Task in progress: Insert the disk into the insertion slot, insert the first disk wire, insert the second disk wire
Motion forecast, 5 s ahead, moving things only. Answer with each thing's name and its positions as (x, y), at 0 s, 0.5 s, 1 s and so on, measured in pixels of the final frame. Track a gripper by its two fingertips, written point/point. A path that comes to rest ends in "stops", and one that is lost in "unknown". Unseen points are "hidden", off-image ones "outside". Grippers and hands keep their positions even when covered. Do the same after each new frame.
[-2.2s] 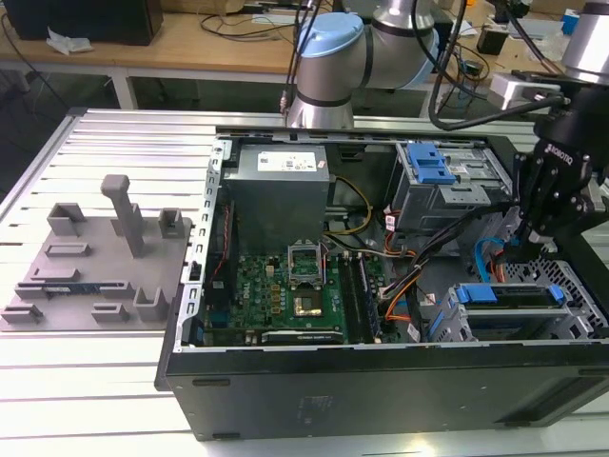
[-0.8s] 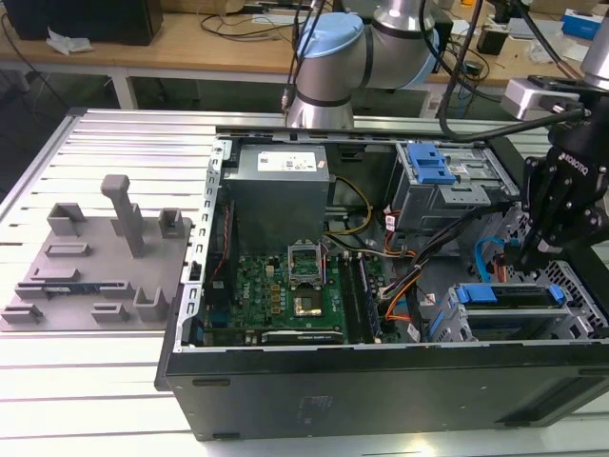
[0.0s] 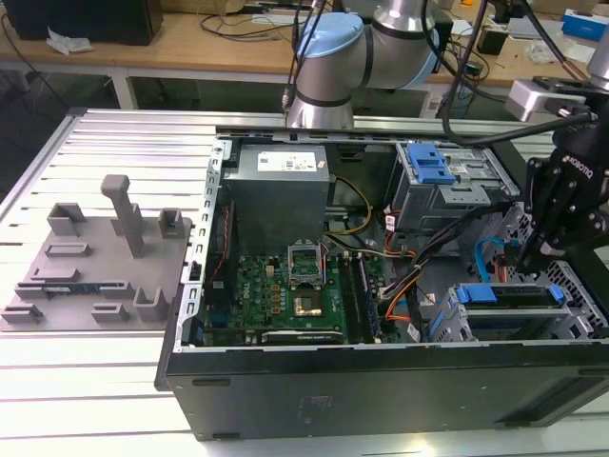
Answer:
black power connector with orange wires: (520, 262) (526, 267) (529, 270) (531, 271) stops
gripper: (535, 259)/(538, 263) (538, 261)/(541, 265) (540, 264)/(543, 269) (540, 265)/(543, 270) (539, 265)/(542, 269) (540, 266)/(542, 270) stops

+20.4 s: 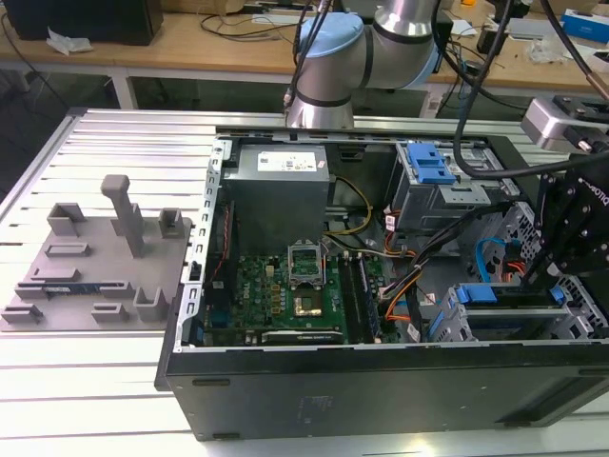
gripper: (541, 274)/(544, 279) (541, 276)/(544, 281) (540, 278)/(543, 283) (539, 279)/(542, 283) (539, 280)/(541, 284) (538, 272)/(547, 287) (548, 259)/(557, 274) (550, 255)/(559, 270) (550, 255)/(560, 270) (550, 255)/(560, 270) (548, 250)/(558, 265)

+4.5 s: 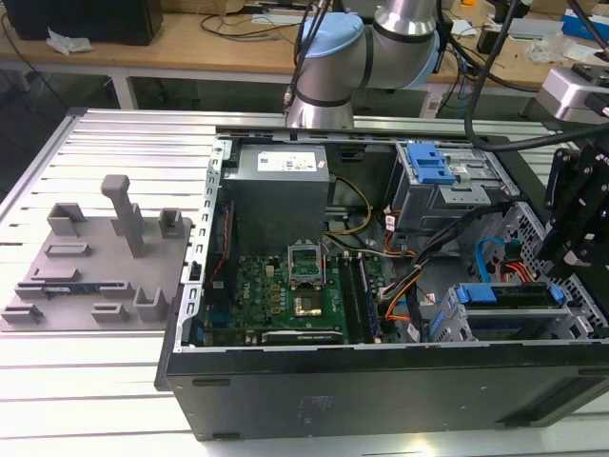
gripper: (550, 255)/(560, 270) (548, 250)/(558, 265) (539, 233)/(548, 245) (531, 230)/(540, 241) (526, 236)/(536, 246) (516, 236)/(526, 247) (515, 237)/(525, 247) (515, 238)/(525, 248) stops

